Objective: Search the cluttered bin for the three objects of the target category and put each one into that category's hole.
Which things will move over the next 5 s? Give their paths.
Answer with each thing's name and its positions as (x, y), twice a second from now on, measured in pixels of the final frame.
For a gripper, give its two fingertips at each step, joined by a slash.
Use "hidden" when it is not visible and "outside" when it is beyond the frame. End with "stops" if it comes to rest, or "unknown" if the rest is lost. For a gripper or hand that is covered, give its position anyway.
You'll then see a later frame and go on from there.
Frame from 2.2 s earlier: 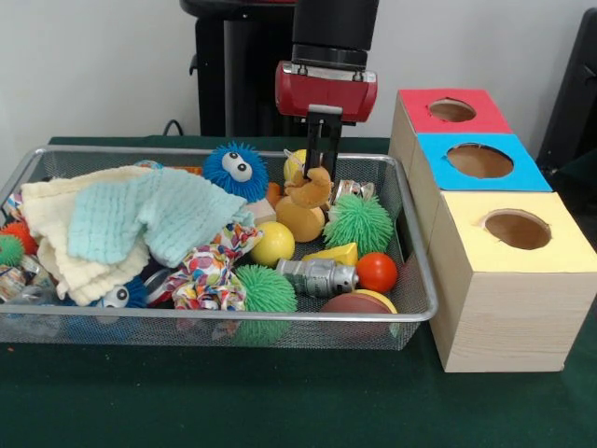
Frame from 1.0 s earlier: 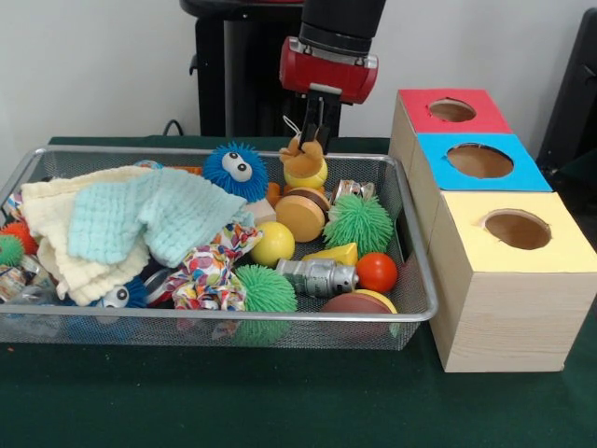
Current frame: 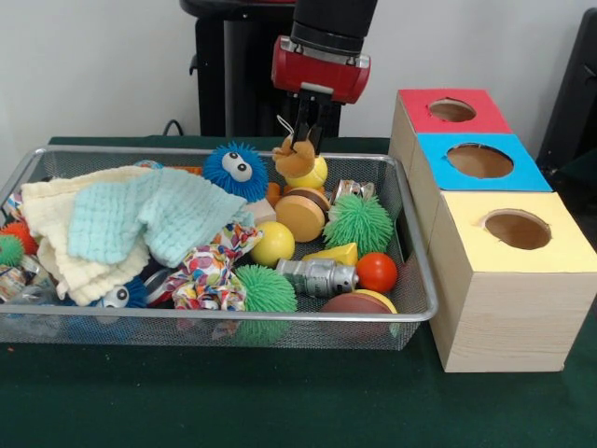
small brown plush monkey: (294, 156) (302, 154) (340, 127) (380, 100) (405, 88) (414, 85) (421, 89) (425, 91) (428, 91) (433, 91) (438, 94)
gripper: (300, 152)/(300, 152) (304, 152)/(304, 152) (347, 120)/(347, 120) (386, 94)/(386, 94) (413, 83)/(413, 83) (420, 79)/(420, 79) (426, 88)/(426, 88) (430, 95)/(430, 95) (432, 93)/(432, 93) (439, 93)/(439, 93) (443, 97)/(443, 97)

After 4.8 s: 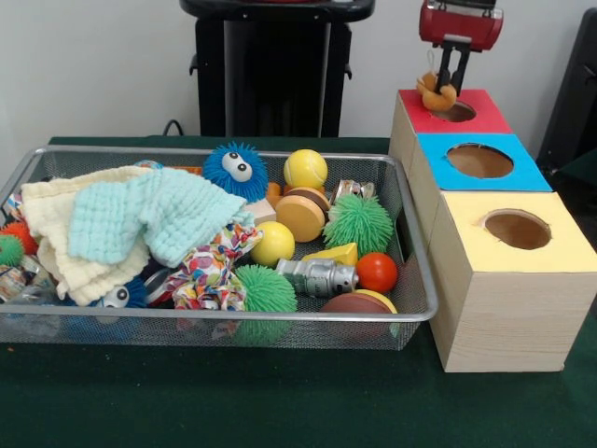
small brown plush monkey: (437, 92) (440, 97) (448, 102) (452, 102) (448, 98) (447, 98) (444, 100) (451, 95) stops
gripper: (442, 95)/(442, 95) (446, 103)/(446, 103) (456, 113)/(456, 113) (460, 113)/(458, 113) (464, 114)/(435, 108) (462, 113)/(434, 107) (460, 109)/(435, 104) (447, 106)/(447, 106) (450, 108)/(450, 108) (457, 114)/(457, 114) (460, 109)/(460, 109)

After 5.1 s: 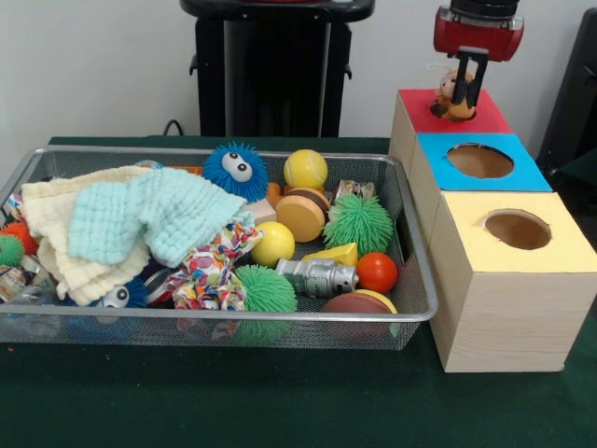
small brown plush monkey: (455, 96) (441, 92) (444, 96) stops
gripper: (458, 105)/(458, 105) (441, 103)/(441, 103) (443, 116)/(413, 110) (452, 116)/(422, 110) (462, 93)/(430, 88) (464, 78)/(432, 73) (450, 70)/(450, 70) (439, 72)/(439, 72) (417, 85)/(417, 85) (404, 96)/(404, 96) (406, 95)/(406, 95)

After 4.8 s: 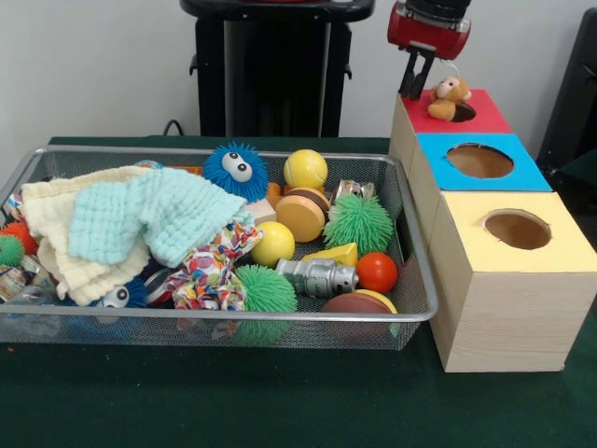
small brown plush monkey: (449, 98) (449, 98) (449, 98) (449, 98) (454, 112) (453, 115) (449, 121) (452, 117) hidden hidden hidden
gripper: (405, 96)/(405, 96) (419, 84)/(419, 84) (431, 64)/(431, 64) (436, 75)/(436, 75) (447, 106)/(447, 106) (447, 116)/(447, 116) (435, 134)/(435, 134) (449, 107)/(449, 107) (457, 71)/(457, 71) (448, 79)/(448, 79) (433, 93)/(433, 93)

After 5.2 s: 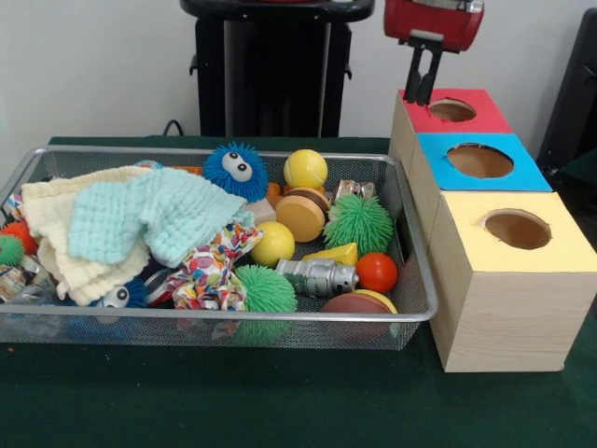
gripper: (411, 102)/(411, 102) (365, 121)/(365, 121) (320, 152)/(320, 152) (268, 185)/(268, 185) (209, 194)/(209, 194) (147, 195)/(144, 194) (162, 204)/(122, 197) (159, 206)/(119, 198) (157, 216)/(118, 208) (157, 228)/(120, 221) (148, 231)/(113, 224)

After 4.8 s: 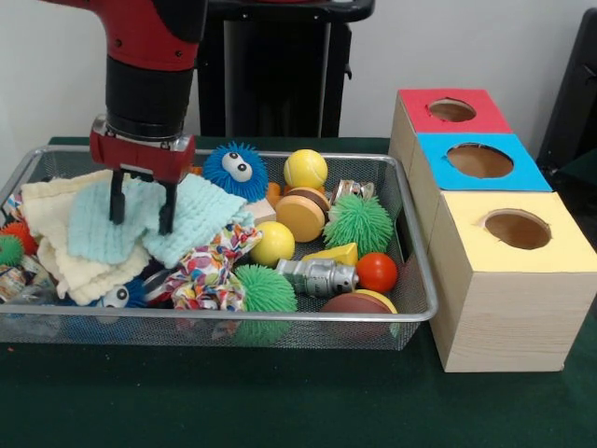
light blue cloth: (157, 217) (156, 219) (160, 225) (166, 230) (179, 222) (238, 192) (283, 187) (319, 177) (351, 163) (360, 160) (347, 170)
cream cloth: (86, 233) (85, 234) (84, 235) (87, 236) (109, 237) (171, 246) (201, 244) (238, 229) (271, 214) (281, 208) (271, 213)
colourful polka-dot cloth: (211, 271) (211, 271) (216, 271) (221, 271) (229, 269) (262, 268) (273, 266) (276, 245) (335, 232) (350, 227) (346, 226)
green spiky ball: (258, 303) (261, 304) (269, 306) (273, 307) (278, 307) stops
smooth yellow ball: (271, 245) (272, 244) (274, 243) (275, 242) (279, 240) (287, 243) (293, 240) (295, 239) hidden hidden hidden
gripper: (154, 231)/(117, 224) (145, 231)/(109, 224) (145, 247)/(111, 240) (134, 256)/(134, 256) (159, 239)/(159, 239) (221, 199)/(221, 199) (278, 188)/(278, 188) (312, 184)/(312, 184) (350, 167)/(350, 167) (368, 159)/(368, 159) (351, 175)/(351, 175)

